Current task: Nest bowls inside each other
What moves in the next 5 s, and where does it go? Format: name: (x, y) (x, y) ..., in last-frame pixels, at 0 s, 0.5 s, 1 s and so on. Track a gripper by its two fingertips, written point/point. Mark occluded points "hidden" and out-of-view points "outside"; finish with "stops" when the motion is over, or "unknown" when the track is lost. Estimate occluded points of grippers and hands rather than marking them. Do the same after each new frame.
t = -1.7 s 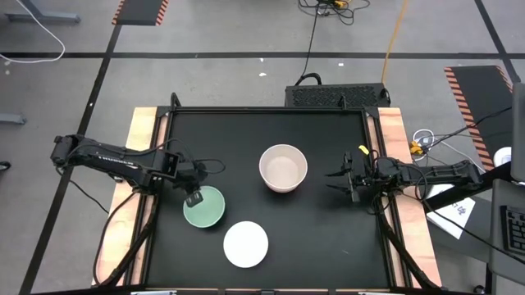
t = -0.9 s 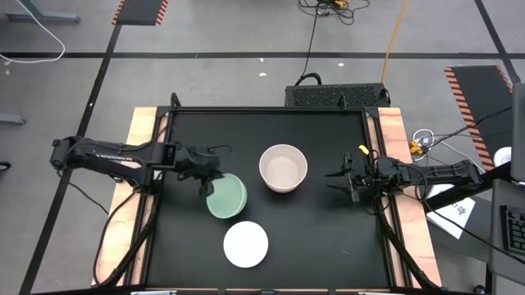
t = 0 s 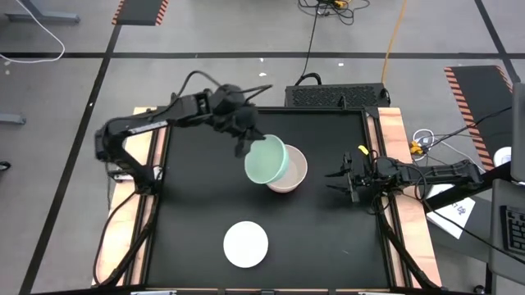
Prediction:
green bowl: (267, 160) (277, 156) (278, 157) (276, 161) (275, 166) (273, 169) (272, 171) (272, 172) (269, 172) stops
beige bowl: (283, 168) (283, 168) (283, 168) (283, 168) (280, 169) (275, 171) (274, 173) (274, 174) stops
left gripper: (266, 137)/(263, 139) (277, 133)/(274, 136) (279, 135)/(276, 137) (278, 140)/(275, 142) (275, 144)/(273, 147) (271, 148)/(270, 151) (269, 150)/(268, 153) (268, 152)/(268, 155) (265, 152)/(265, 156) (264, 152)/(264, 157) (265, 151)/(265, 162)

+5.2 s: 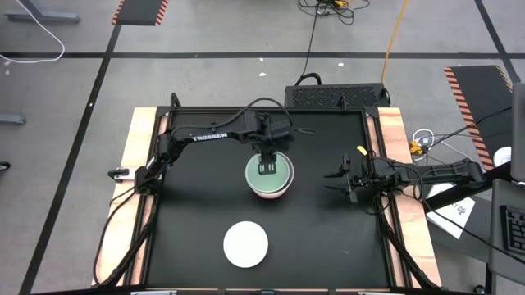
left gripper: (266, 150)/(266, 165) (275, 150)/(275, 165) (265, 153)/(265, 167) (251, 156)/(250, 169) (233, 154)/(232, 166) (219, 158)/(219, 169) (213, 161)/(213, 172) (213, 164)/(213, 175) stops
right gripper: (322, 177)/(324, 187) (323, 178)/(325, 189) (323, 179)/(325, 190) (323, 180)/(326, 190) (323, 180)/(326, 190) (323, 180)/(326, 191) (324, 180)/(326, 190) (324, 178)/(327, 189) (319, 183)/(323, 194) (305, 197)/(312, 206) (291, 211)/(300, 219)

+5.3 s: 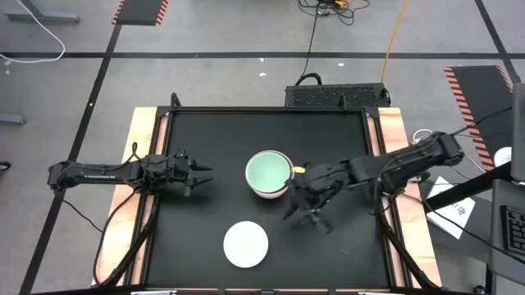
white bowl: (246, 244) (246, 244) (246, 244) (246, 244) (246, 244) (246, 244) (246, 244) (246, 244) (247, 242) (247, 239) (250, 232)
right gripper: (283, 220)/(293, 227) (271, 228)/(284, 238) (270, 241)/(286, 252) (265, 233)/(280, 245) (262, 236)/(278, 248) (258, 242)/(274, 254) (256, 246)/(271, 257) (252, 248)/(266, 259) (252, 250)/(262, 259) (252, 253)/(258, 259) (256, 250)/(259, 254)

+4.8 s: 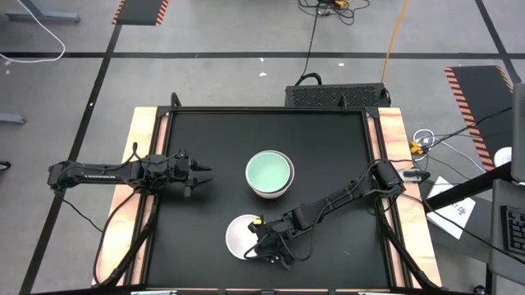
white bowl: (248, 238) (255, 221) (267, 211) (279, 201) (293, 189) (298, 177) (298, 167) (298, 157) (289, 154) (274, 156) (269, 160)
right gripper: (253, 254)/(256, 258) (264, 242)/(267, 244) (276, 233)/(279, 234) (287, 223)/(290, 225) (298, 210)/(300, 212) (302, 198)/(304, 201) (301, 187)/(303, 190) (301, 176)/(302, 180) (292, 172)/(293, 176) (277, 173)/(277, 177) (272, 176)/(272, 180)

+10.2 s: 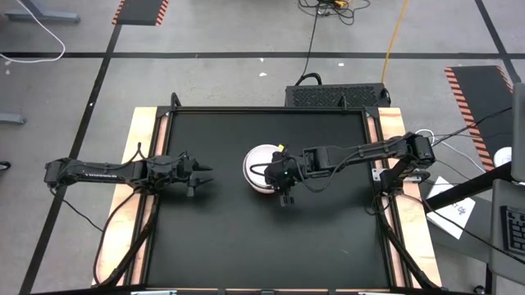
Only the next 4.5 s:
left gripper: (214, 169)/(214, 179) (213, 170)/(213, 179) (213, 170)/(213, 179) (213, 169)/(213, 179) (213, 168)/(213, 178) (213, 168)/(213, 178) (213, 168)/(213, 179) (214, 162)/(214, 173) (213, 157)/(214, 168) (213, 158)/(214, 168)
right gripper: (267, 179)/(267, 188) (268, 178)/(268, 188) (281, 170)/(283, 179) (302, 170)/(305, 174) (320, 174)/(323, 176) (325, 177)/(328, 180) (324, 180)/(326, 182) (321, 174)/(324, 177) (321, 169)/(324, 171) (322, 170)/(324, 172)

